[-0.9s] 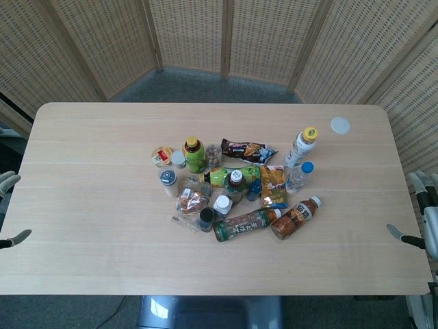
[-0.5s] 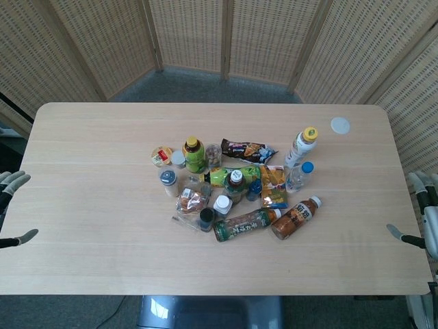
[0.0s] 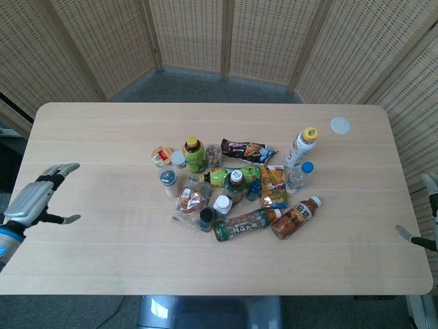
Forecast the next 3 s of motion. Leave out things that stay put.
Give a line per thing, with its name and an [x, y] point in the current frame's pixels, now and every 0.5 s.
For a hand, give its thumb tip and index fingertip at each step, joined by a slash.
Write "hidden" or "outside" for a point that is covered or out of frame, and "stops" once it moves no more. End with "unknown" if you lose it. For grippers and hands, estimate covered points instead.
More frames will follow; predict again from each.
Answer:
beige shaker jar with grey lid: [170, 182] [170, 182] [170, 182] [165, 180] [141, 170] [103, 149] [67, 125]
left robot hand: [80, 216]/[79, 165] [133, 200]/[133, 155] [158, 198]/[157, 162] [174, 193]/[171, 167] [155, 176]/[151, 163] [120, 146]/[116, 143] [85, 118]/[81, 117]
right robot hand: [396, 226]/[422, 175] [412, 230]/[437, 180] outside outside outside [414, 232]/[437, 182] [406, 230]/[437, 180]

